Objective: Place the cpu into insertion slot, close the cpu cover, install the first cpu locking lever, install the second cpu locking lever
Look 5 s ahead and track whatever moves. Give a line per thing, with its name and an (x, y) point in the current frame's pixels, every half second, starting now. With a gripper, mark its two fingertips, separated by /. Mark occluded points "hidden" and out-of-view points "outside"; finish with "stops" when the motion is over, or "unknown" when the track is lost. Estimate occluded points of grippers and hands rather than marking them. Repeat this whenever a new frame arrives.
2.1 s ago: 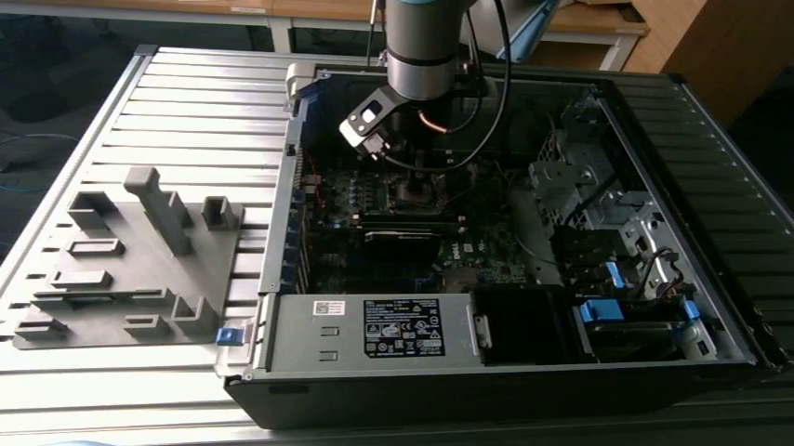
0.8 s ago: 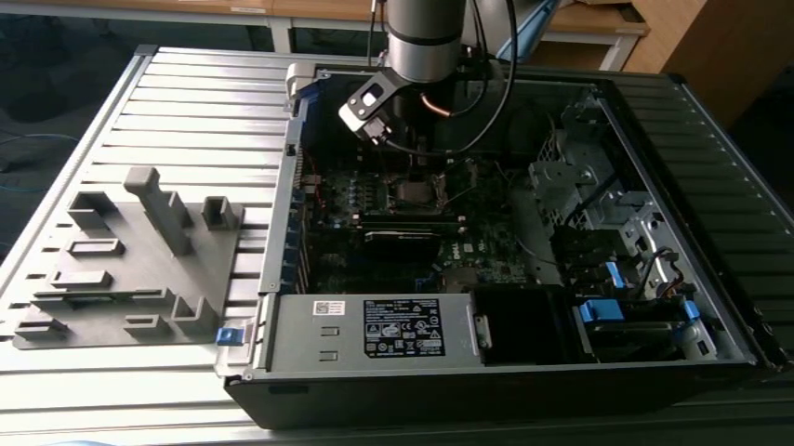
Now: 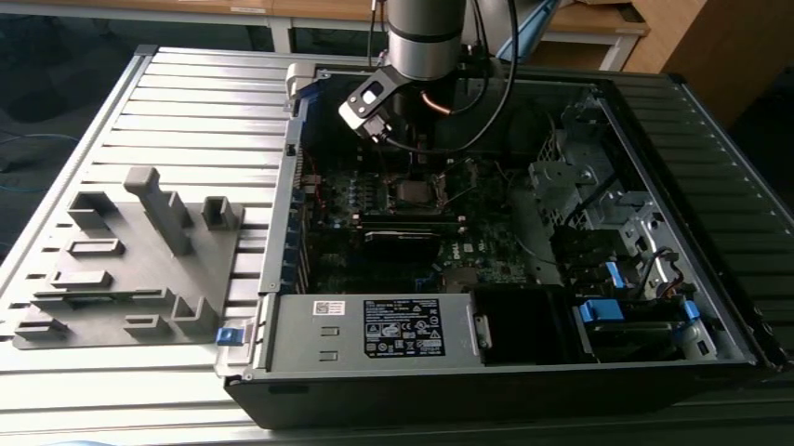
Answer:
gripper: (419, 183)/(419, 182) (419, 182)/(419, 182) (420, 180)/(419, 179) (420, 177)/(420, 177) (420, 177)/(420, 177) (420, 176)/(420, 176) (421, 174)/(421, 173) (421, 171)/(421, 171) stops

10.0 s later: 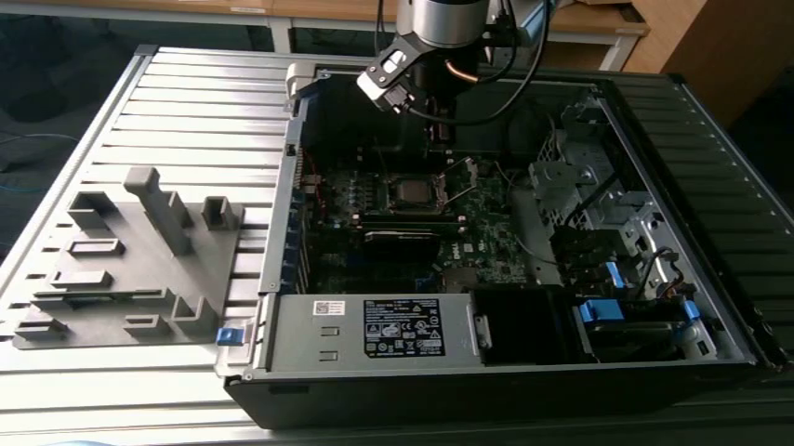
gripper: (436, 164)/(436, 164) (437, 164)/(437, 164) (441, 164)/(441, 164) (446, 164)/(446, 164) (449, 164)/(449, 164) stops

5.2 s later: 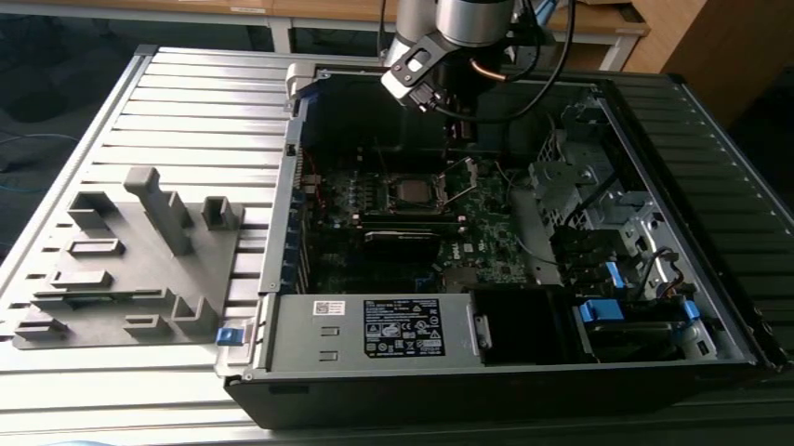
gripper: (454, 163)/(454, 163) (457, 163)/(457, 163) (466, 163)/(466, 163) (477, 163)/(477, 163) (487, 163)/(487, 163) (494, 166)/(493, 165) (495, 169)/(495, 169) (494, 169)/(494, 169) (489, 169)/(489, 169) stops

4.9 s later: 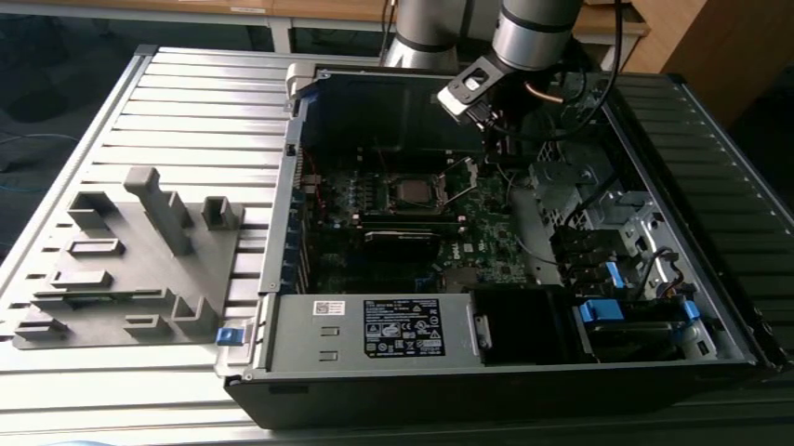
metal cpu socket cover: (459, 181) (458, 180) (456, 179) (452, 178) (448, 177) (444, 176) (438, 178) (430, 183) (421, 188) (414, 192) (414, 192)
gripper: (488, 174)/(487, 173) (487, 174)/(487, 174) (485, 174)/(485, 174) (484, 174)/(484, 174) (477, 174)/(477, 174) (463, 174)/(463, 174) (454, 174)/(454, 173) (451, 174)/(451, 173) (451, 174)/(451, 173) (448, 174)/(448, 174) (445, 174)/(445, 174)

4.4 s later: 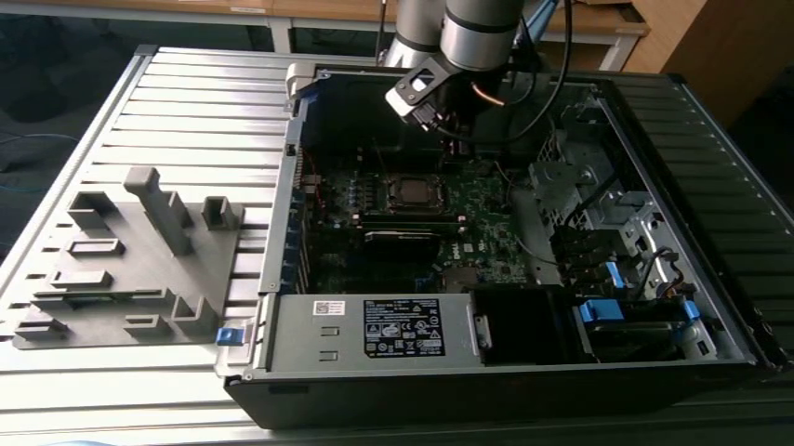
gripper: (449, 174)/(449, 174) (445, 174)/(445, 174) (445, 174)/(444, 174) (442, 175)/(442, 174) (435, 176)/(435, 175) (428, 177)/(428, 177) stops

